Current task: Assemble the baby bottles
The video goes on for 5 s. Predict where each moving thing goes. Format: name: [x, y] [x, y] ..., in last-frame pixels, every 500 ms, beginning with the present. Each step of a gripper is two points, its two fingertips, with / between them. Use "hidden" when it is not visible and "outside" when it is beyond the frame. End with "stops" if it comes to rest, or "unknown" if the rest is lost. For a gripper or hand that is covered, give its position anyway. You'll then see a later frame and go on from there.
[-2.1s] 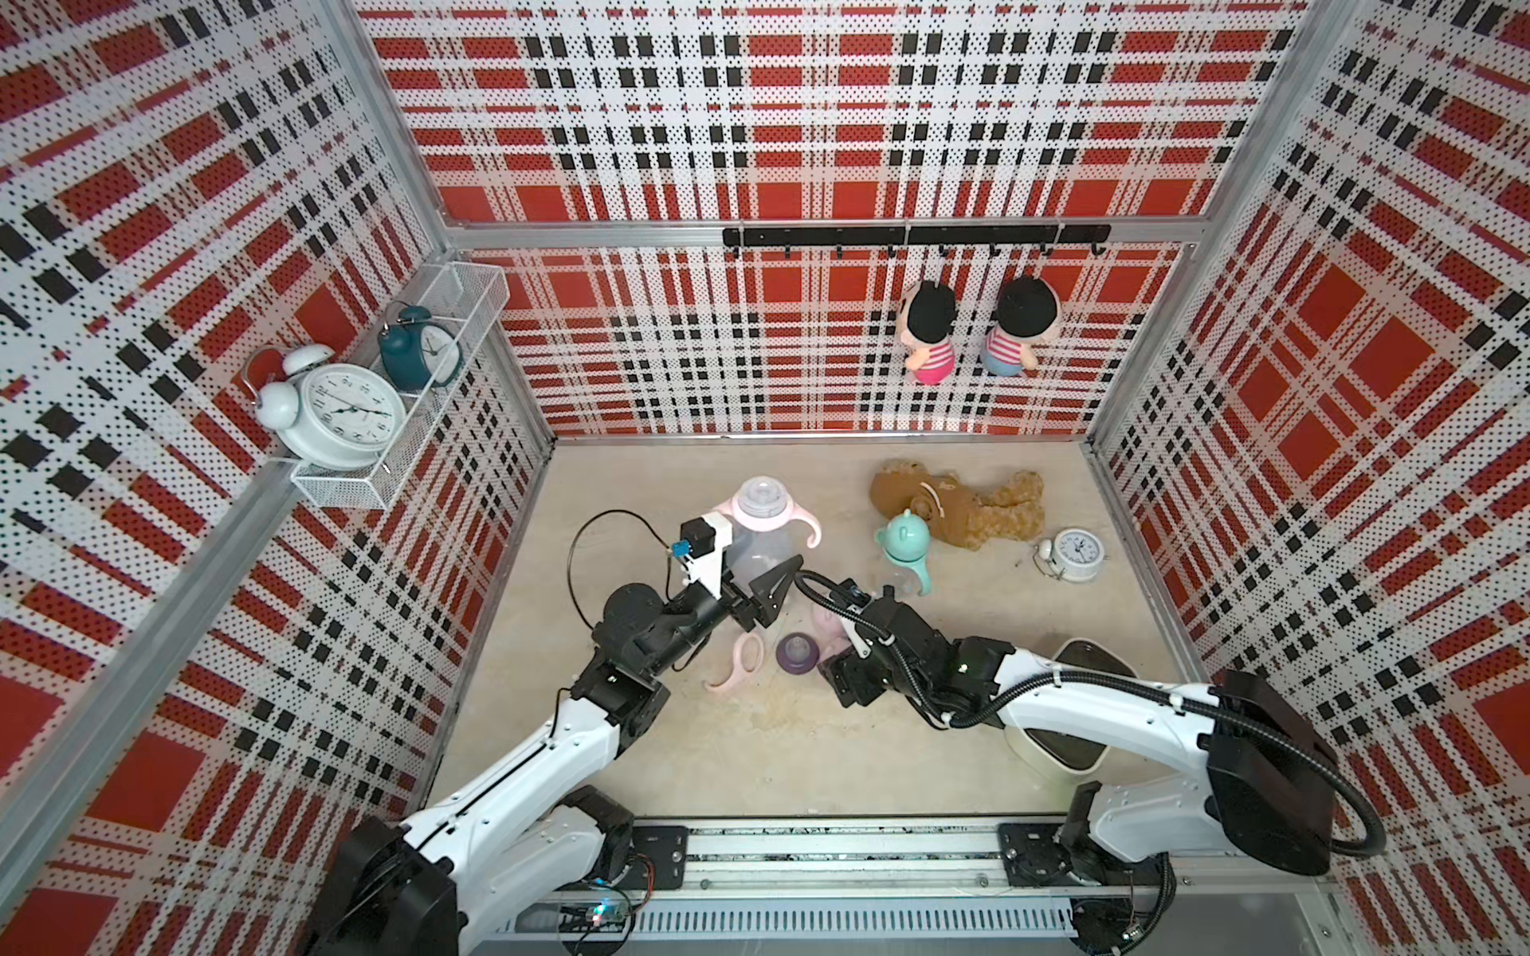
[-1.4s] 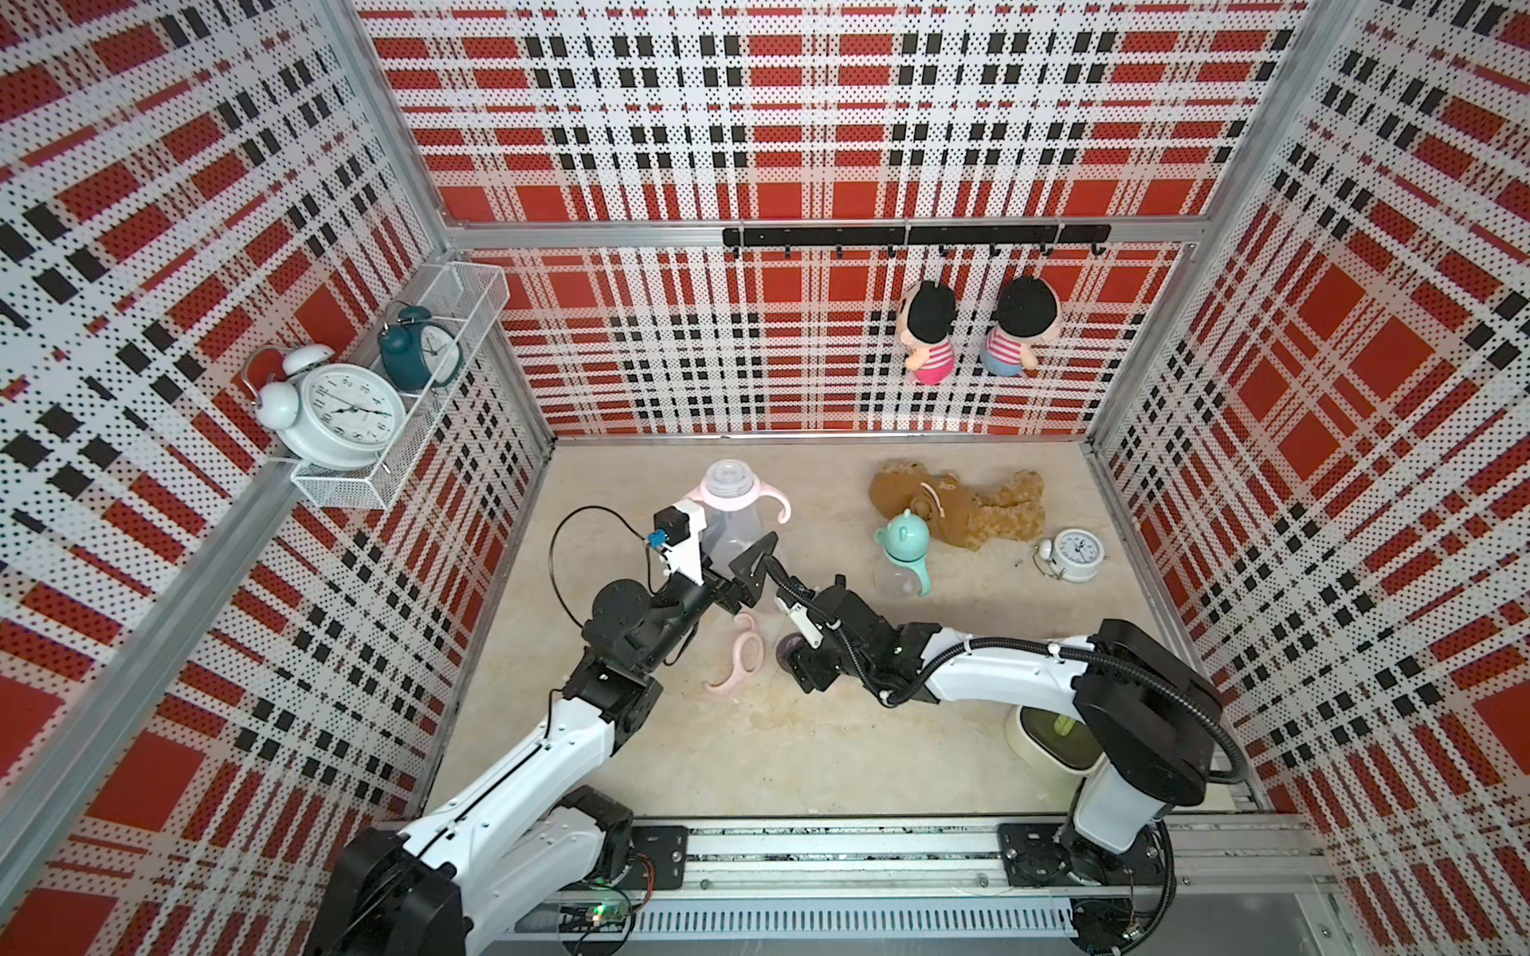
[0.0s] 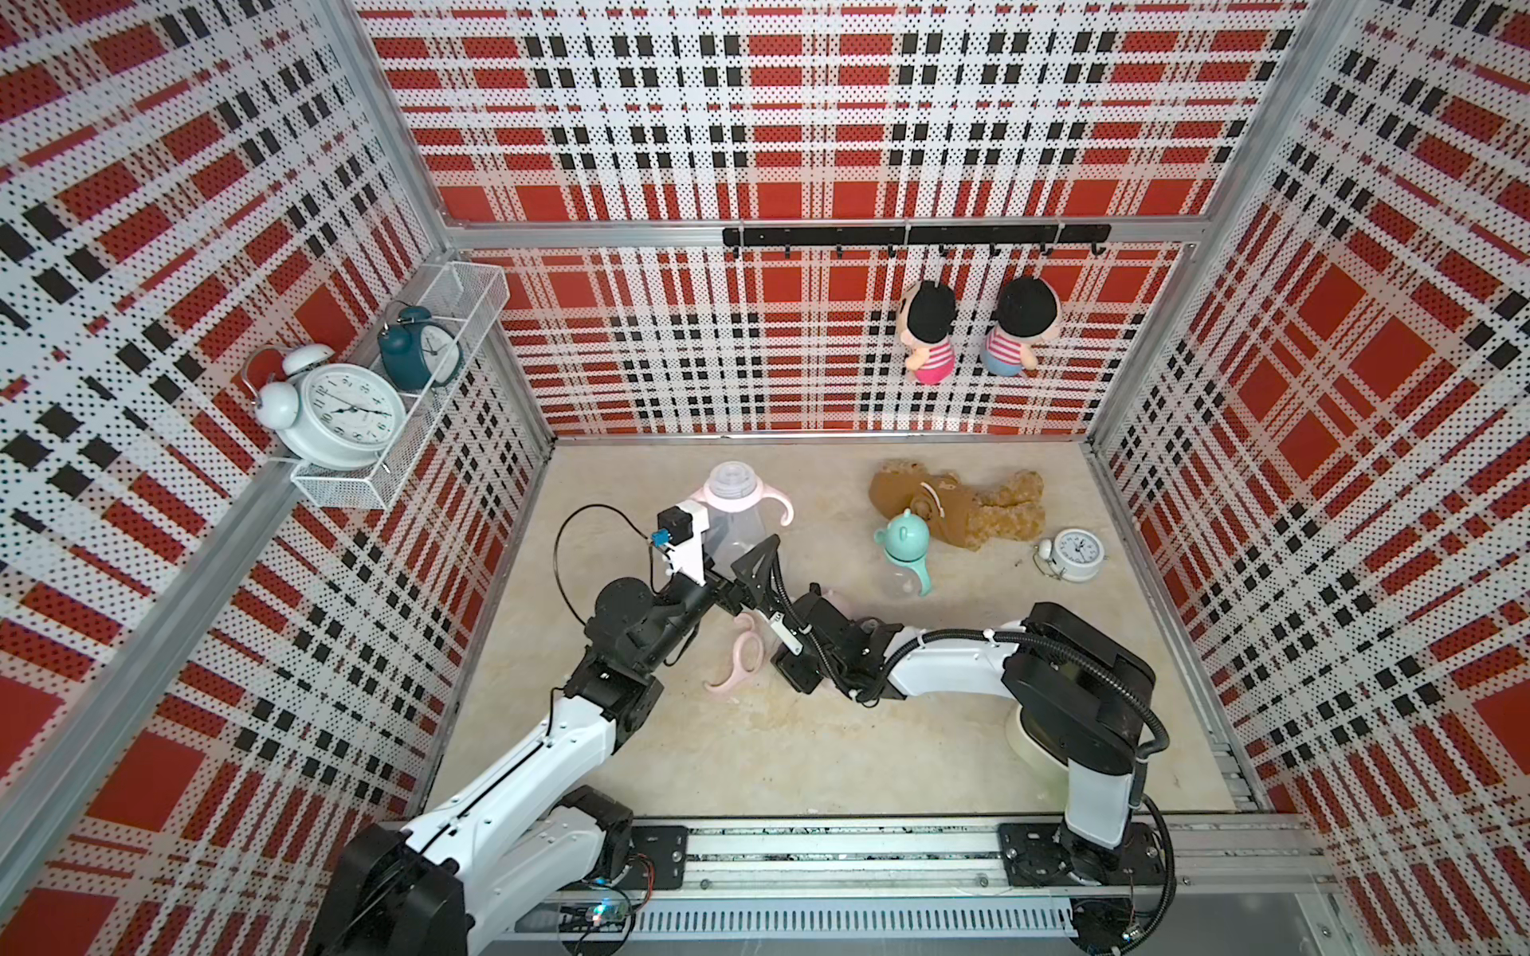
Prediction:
clear baby bottle with pink handles: [734, 519] [738, 520] [741, 521] [741, 521] [741, 514] [766, 544] [798, 593] [822, 630] [827, 639] stops
purple nipple collar: hidden hidden hidden hidden hidden [852, 639] [857, 613] stops
robot's left gripper: [735, 516]/[778, 540] [736, 516]/[778, 540] [740, 519]/[782, 543] [739, 519]/[781, 543] [737, 514]/[778, 534] [760, 538]/[797, 564] [797, 592]/[831, 630] [819, 616]/[850, 661] stops
robot's right gripper: [775, 662]/[799, 634] [797, 683]/[822, 649] [797, 701]/[823, 663] [801, 702]/[824, 666] [819, 721]/[842, 682] [838, 651]/[869, 618] [849, 613]/[882, 580] [834, 623]/[866, 590] [833, 621]/[862, 591] stops

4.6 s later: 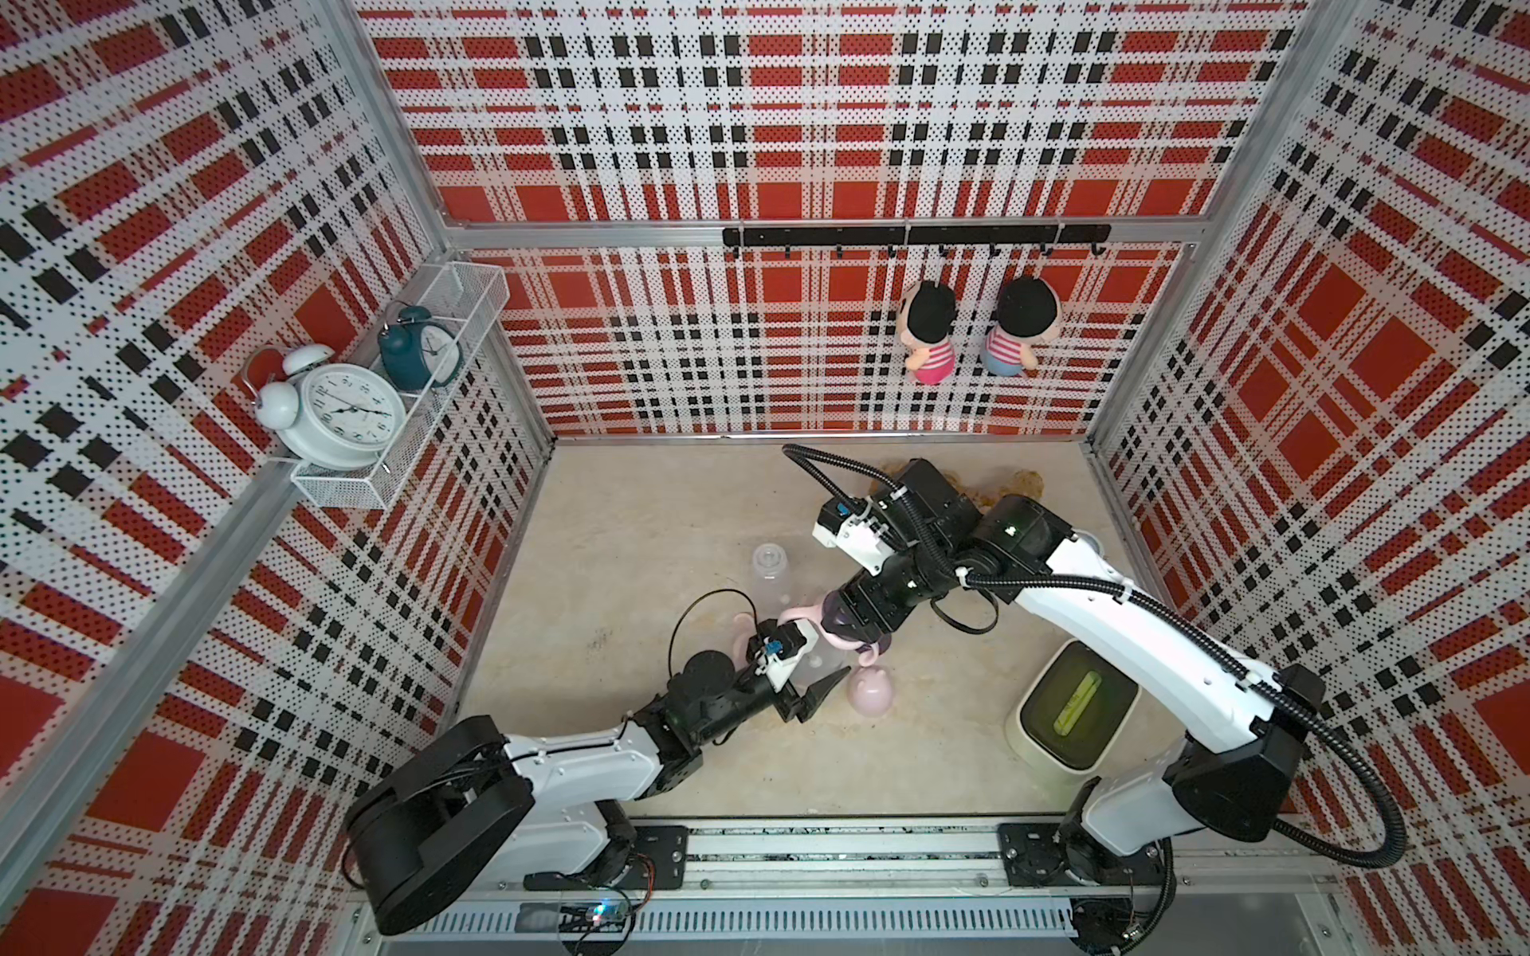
clear baby bottle with pink handles: [827, 645] [830, 644] [835, 637] [831, 628] [829, 630] [830, 631] [830, 629] [826, 617] [823, 605] [823, 600] [831, 610]
purple nipple collar: [846, 617] [851, 610] [855, 603] [852, 591] [851, 590] [851, 588] [851, 586] [848, 576] [844, 565] [846, 557] [856, 565]
robot's left gripper: [816, 623]/[848, 669] [815, 624]/[850, 667] [829, 611]/[865, 654] [837, 604]/[864, 652] [841, 613]/[860, 662] [843, 610]/[863, 660] [844, 611]/[863, 661] [836, 603]/[862, 648] [815, 582]/[859, 616] [810, 571]/[855, 603] [841, 590]/[869, 639]
robot's right gripper: [826, 626]/[855, 596] [824, 615]/[863, 604] [822, 580]/[883, 579] [859, 593]/[904, 557] [842, 621]/[870, 568] [829, 612]/[853, 563] [830, 604]/[851, 561] [826, 592]/[849, 555] [820, 555]/[859, 543] [819, 555]/[871, 542] [841, 598]/[873, 559]

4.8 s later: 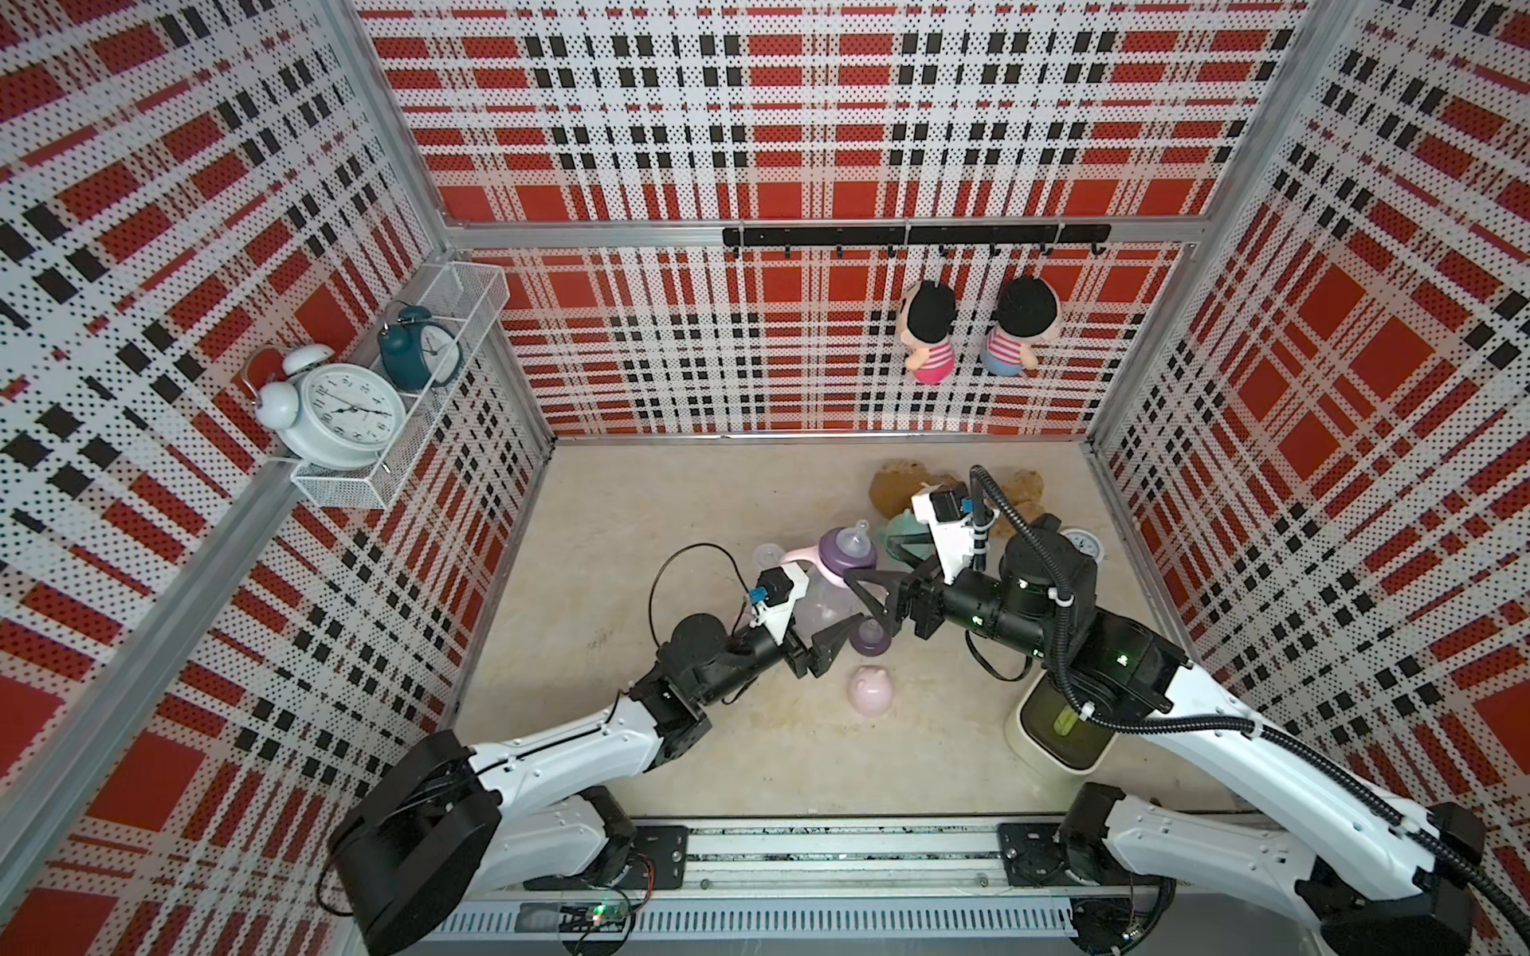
clear baby bottle with pink handles: [825, 597] [841, 629] [844, 626] [844, 626] [844, 626] [844, 626] [845, 617] [846, 613] [845, 620] stops
purple nipple collar: [849, 550] [868, 588] [868, 583] [868, 583] [868, 583] [868, 583] [866, 575] [867, 571] [870, 577] stops
robot's left gripper: [826, 574]/[861, 617] [850, 604]/[873, 655] [851, 605]/[873, 657] [851, 605]/[873, 656] [850, 605]/[873, 655] [851, 605]/[873, 656] [837, 592]/[874, 635] [833, 584]/[879, 617] [828, 574]/[864, 616] [858, 611]/[875, 662] [859, 611]/[875, 661]
robot's right gripper: [845, 577]/[886, 545] [837, 601]/[865, 559] [838, 595]/[865, 553] [836, 596]/[861, 559] [835, 594]/[862, 556] [837, 591]/[861, 558] [841, 571]/[872, 551] [843, 544]/[893, 545] [877, 560]/[924, 535] [856, 595]/[878, 554] [849, 594]/[869, 557]

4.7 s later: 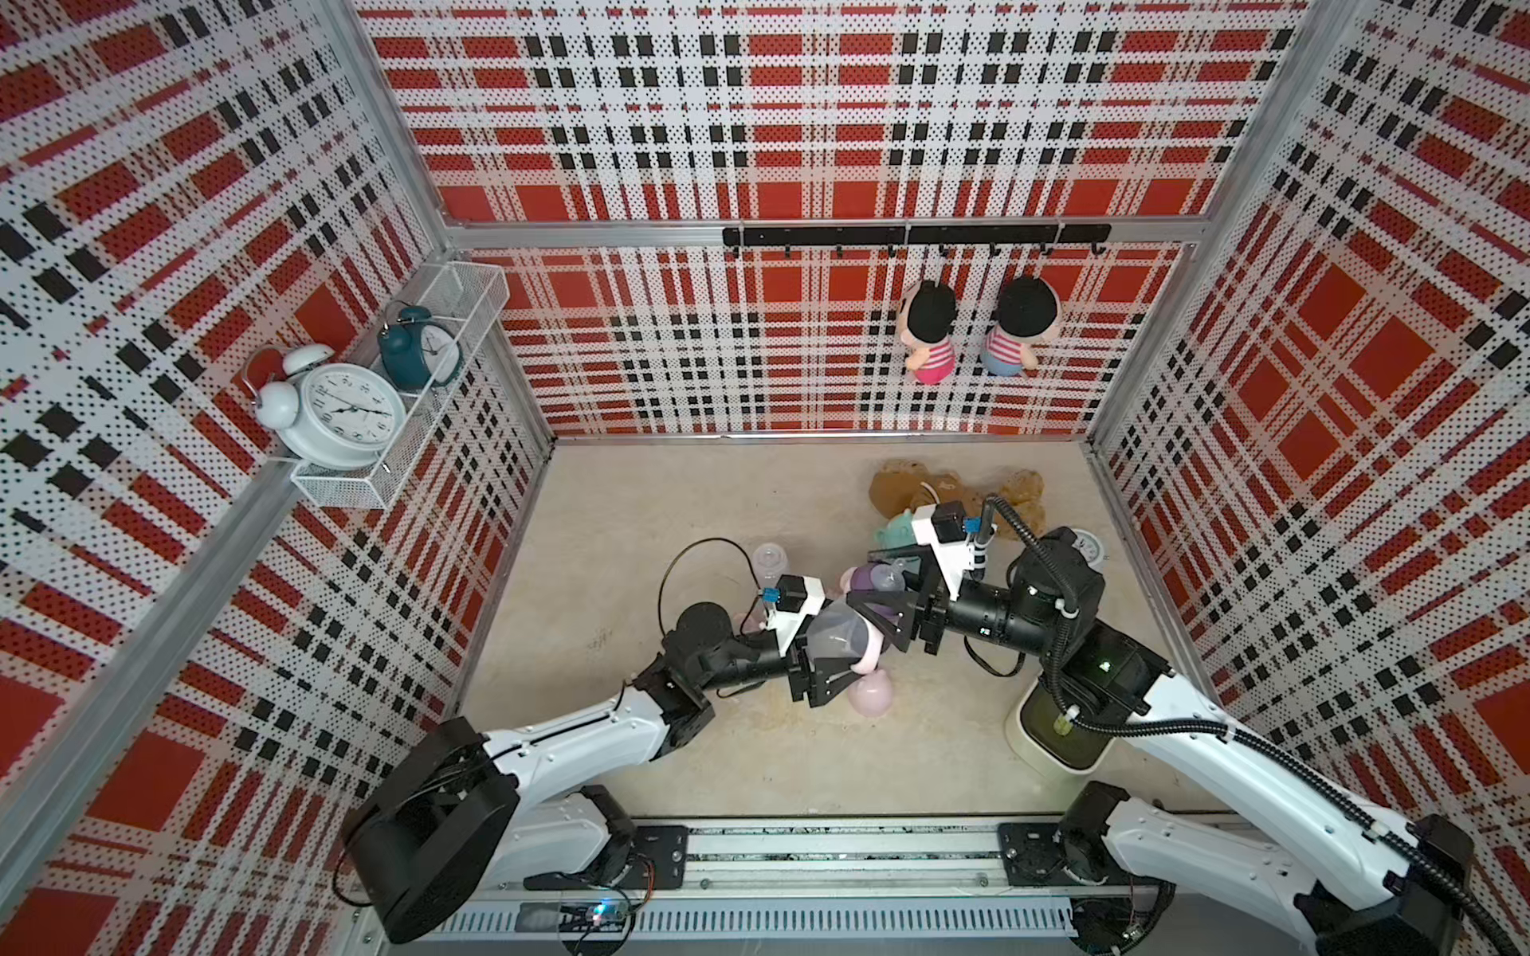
clear baby bottle with pink handles: [844, 631] [847, 622] [842, 612] [832, 600] [833, 603] [843, 606] [894, 616] [955, 629] [958, 629] [946, 630] [933, 631]
purple nipple collar: [875, 586] [877, 577] [868, 566] [853, 554] [851, 560] [867, 568] [913, 585] [962, 603] [963, 605] [949, 609] [935, 613]
robot's left gripper: [858, 612]/[874, 662] [857, 606]/[876, 655] [826, 588]/[866, 626] [815, 583]/[859, 617] [815, 586]/[860, 620] [811, 581]/[867, 623] [799, 570]/[852, 610] [760, 551]/[813, 577] stops
robot's right gripper: [848, 596]/[868, 559] [849, 588]/[871, 554] [851, 562]/[888, 546] [837, 552]/[877, 542] [824, 558]/[857, 550] [835, 560]/[864, 552] [903, 567]/[942, 559] [946, 597]/[992, 596] [939, 591]/[983, 593] [919, 598]/[961, 595] [904, 610]/[958, 601]

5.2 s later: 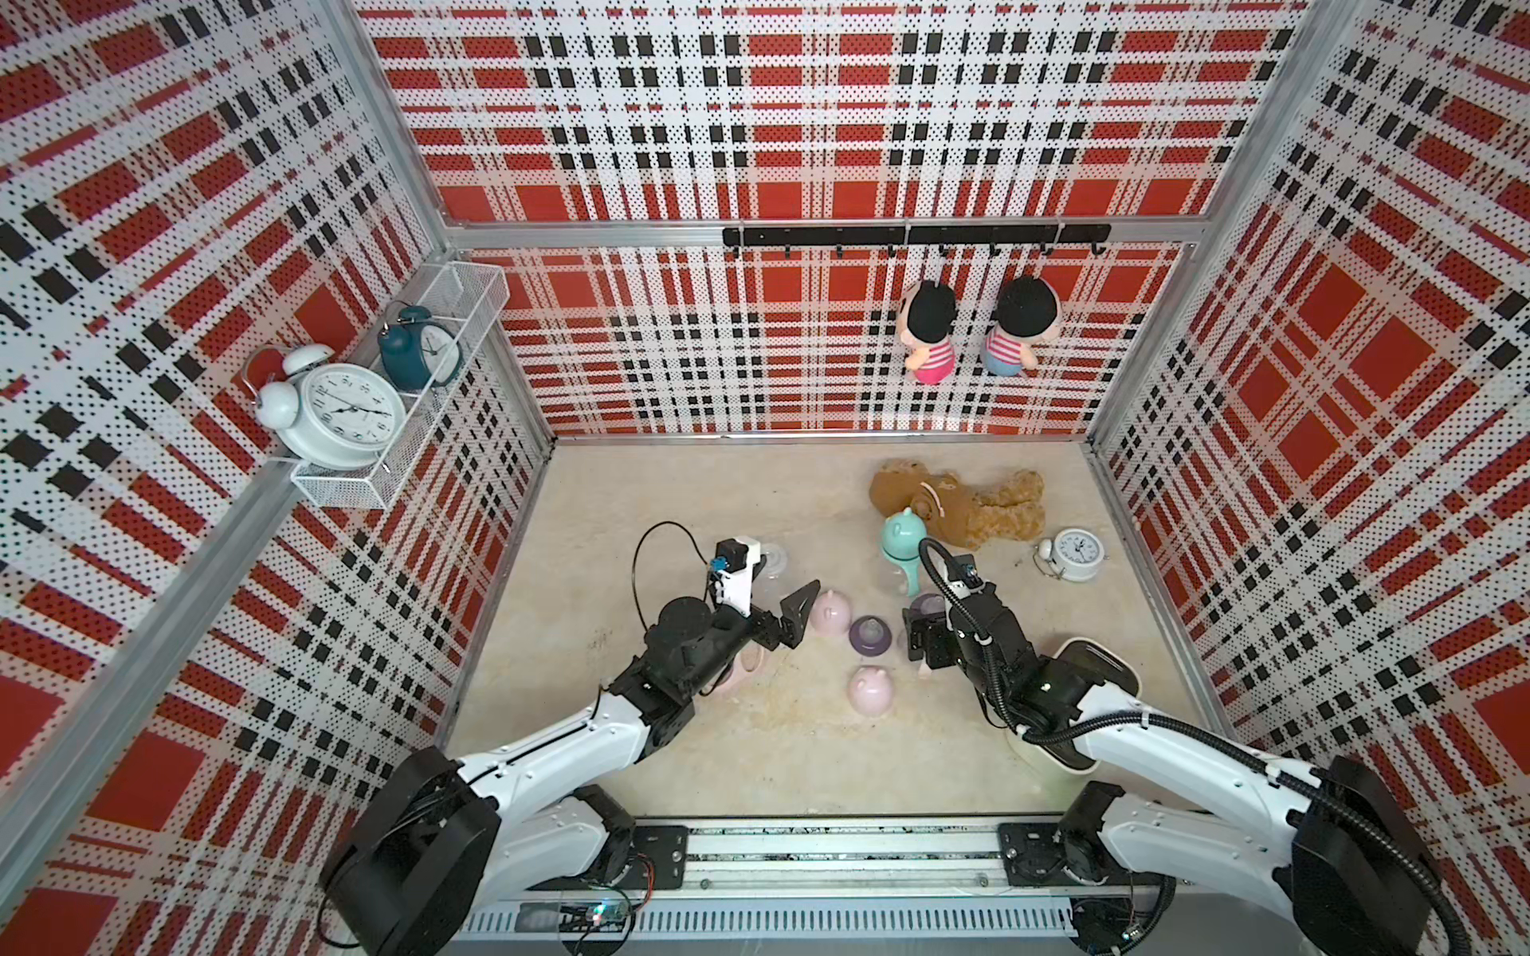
robot's left gripper: [767, 559]/[818, 585] [753, 553]/[805, 577] [743, 552]/[796, 574] [734, 547]/[787, 568] [727, 544]/[781, 564] [727, 546]/[781, 566] [727, 547]/[782, 567] [740, 551]/[793, 577] stops
robot's right gripper: [906, 612]/[963, 602] [892, 609]/[945, 587] [846, 691]/[891, 652] [845, 704]/[889, 666] [827, 720]/[866, 684] [832, 721]/[866, 690] [834, 718]/[864, 690] [833, 666]/[869, 638] [904, 590]/[950, 574] [918, 608]/[961, 595] [913, 605]/[956, 592]

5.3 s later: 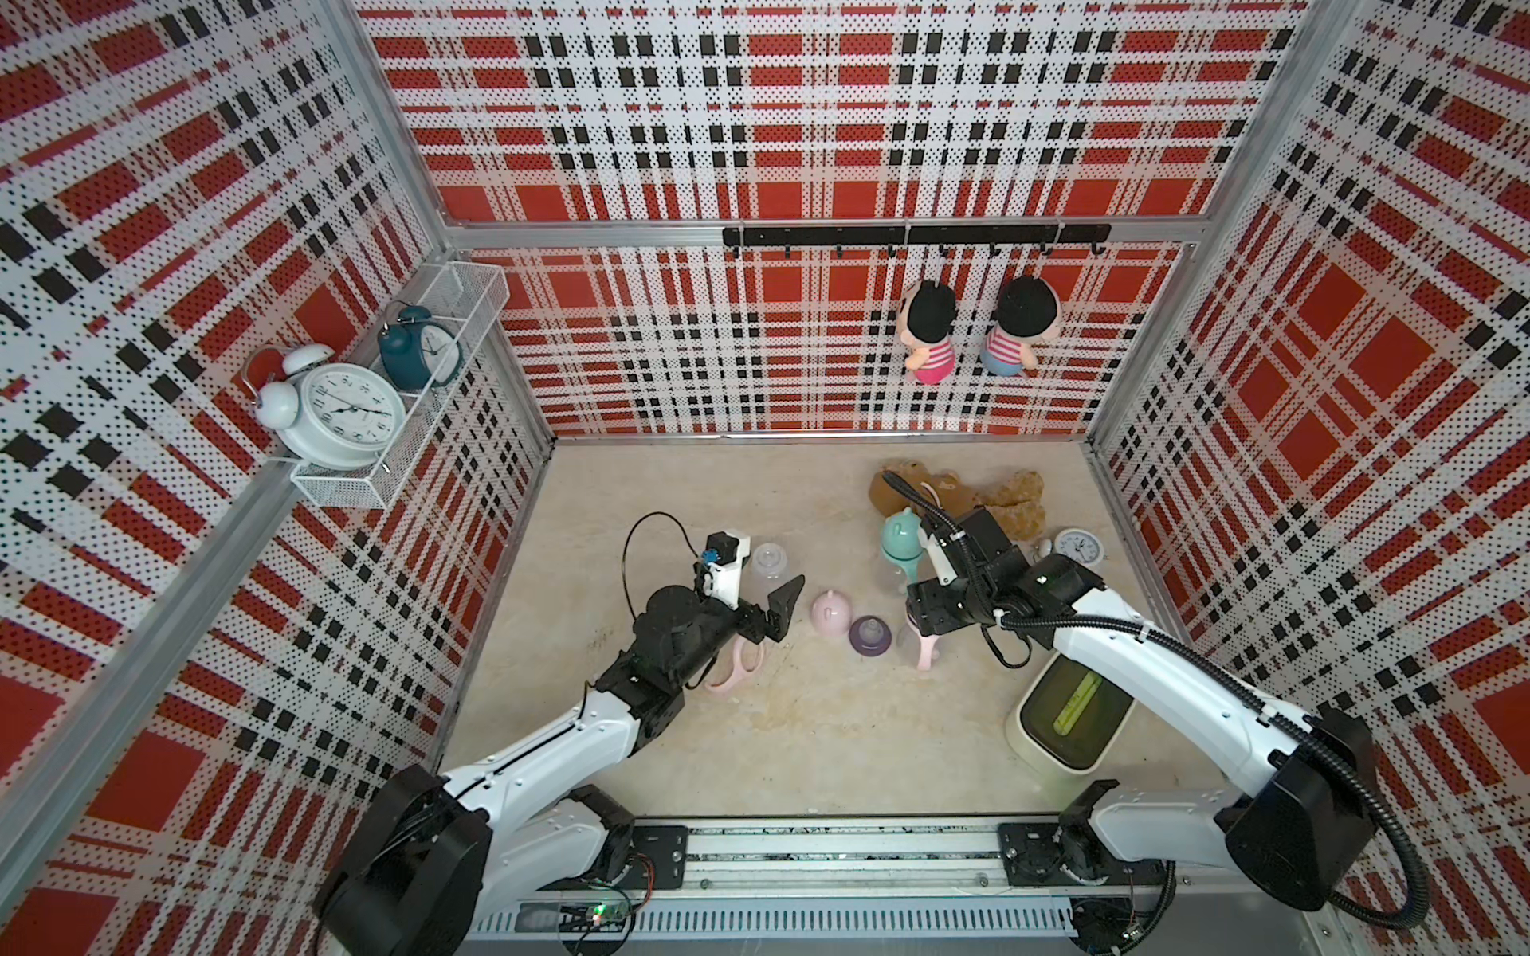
clear bottle without handles: [770, 574] [770, 574] [770, 574] [770, 574] [770, 574] [770, 574] [770, 574] [770, 574] [775, 572] [792, 562] [808, 552]
robot's left gripper: [751, 554]/[803, 581] [752, 555]/[804, 582] [753, 556]/[805, 583] [753, 556]/[805, 583] [733, 532]/[789, 546] [674, 516]/[734, 509] [645, 531]/[707, 519] [653, 540]/[713, 529] [669, 548]/[727, 543] [725, 552]/[780, 572] [782, 566]/[823, 611]
robot's right gripper: [911, 605]/[955, 592] [911, 607]/[954, 594] [916, 631]/[960, 615] [911, 623]/[964, 606] [901, 577]/[956, 557] [811, 575]/[859, 546] [759, 576]/[804, 546] [747, 575]/[785, 550] [752, 574]/[782, 555] [783, 538]/[815, 519] [795, 546]/[823, 522]

